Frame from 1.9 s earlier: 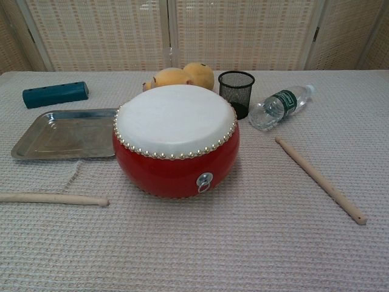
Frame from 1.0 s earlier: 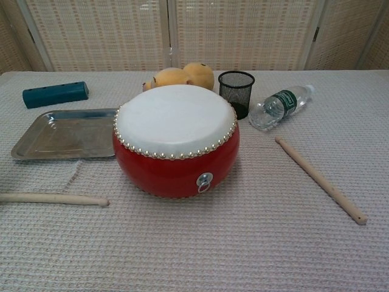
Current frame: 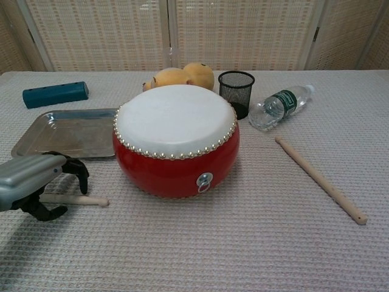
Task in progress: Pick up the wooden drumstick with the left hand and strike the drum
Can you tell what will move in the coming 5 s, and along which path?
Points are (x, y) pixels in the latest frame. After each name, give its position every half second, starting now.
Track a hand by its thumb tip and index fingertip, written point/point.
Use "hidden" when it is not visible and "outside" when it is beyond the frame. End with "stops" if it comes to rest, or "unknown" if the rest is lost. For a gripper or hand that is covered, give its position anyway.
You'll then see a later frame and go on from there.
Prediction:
wooden drumstick: (51, 198) (51, 198) (53, 196) (48, 183) (29, 150) (9, 129) (3, 142) (1, 154) (5, 148) (11, 139) (16, 131)
left robot hand: (66, 209)/(84, 193) (70, 207)/(85, 194) (71, 205)/(84, 194) (64, 188)/(76, 174) (37, 149)/(44, 130) (9, 123)/(17, 108) (5, 124)/(25, 111) (10, 126)/(23, 113) (31, 126)/(32, 112) (48, 123)/(43, 111) (45, 111)/(44, 108)

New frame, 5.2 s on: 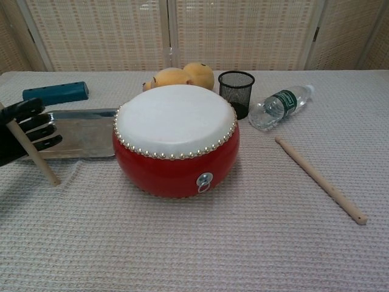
wooden drumstick: (16, 130) (17, 131) (22, 129) (25, 128) (28, 126) (29, 127) (42, 128) (35, 116) (23, 69) (85, 70) (113, 93)
left robot hand: (41, 102)/(44, 108) (47, 108)/(45, 111) (54, 114)/(45, 111) (65, 132)/(49, 119) (78, 149)/(61, 132) (82, 159)/(64, 142) (80, 156)/(64, 144) (67, 145)/(55, 135) (52, 108)/(40, 95) (78, 100)/(71, 88) (93, 98)/(83, 96)

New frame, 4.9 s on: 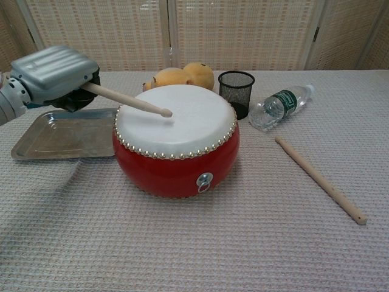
wooden drumstick: (113, 95) (114, 84) (117, 94) (116, 88) (114, 89) (114, 77) (116, 83) (117, 83) (116, 75) (113, 89) (111, 74)
left robot hand: (92, 99)/(82, 97) (95, 96)/(87, 91) (97, 100)/(88, 96) (97, 93)/(87, 88) (96, 96)/(87, 92) (99, 92)/(89, 87) (101, 95)/(91, 90) (102, 95)/(91, 90) (104, 92)/(92, 86) (99, 99)/(87, 95) (98, 90)/(86, 85)

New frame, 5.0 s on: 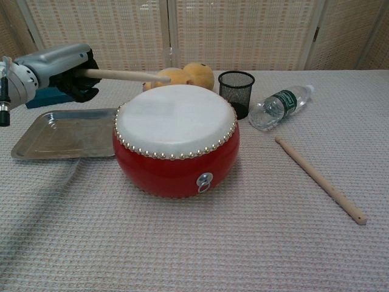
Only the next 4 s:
wooden drumstick: (111, 74) (109, 68) (106, 91) (96, 62) (86, 86) (96, 97) (96, 105) (99, 113) (101, 125)
left robot hand: (98, 90)/(86, 85) (96, 85)/(84, 80) (91, 102)/(81, 98) (83, 84)/(73, 79) (67, 104)/(62, 97) (77, 109)/(78, 101) (81, 113)/(97, 101) (80, 122)/(98, 85) (81, 119)/(97, 77)

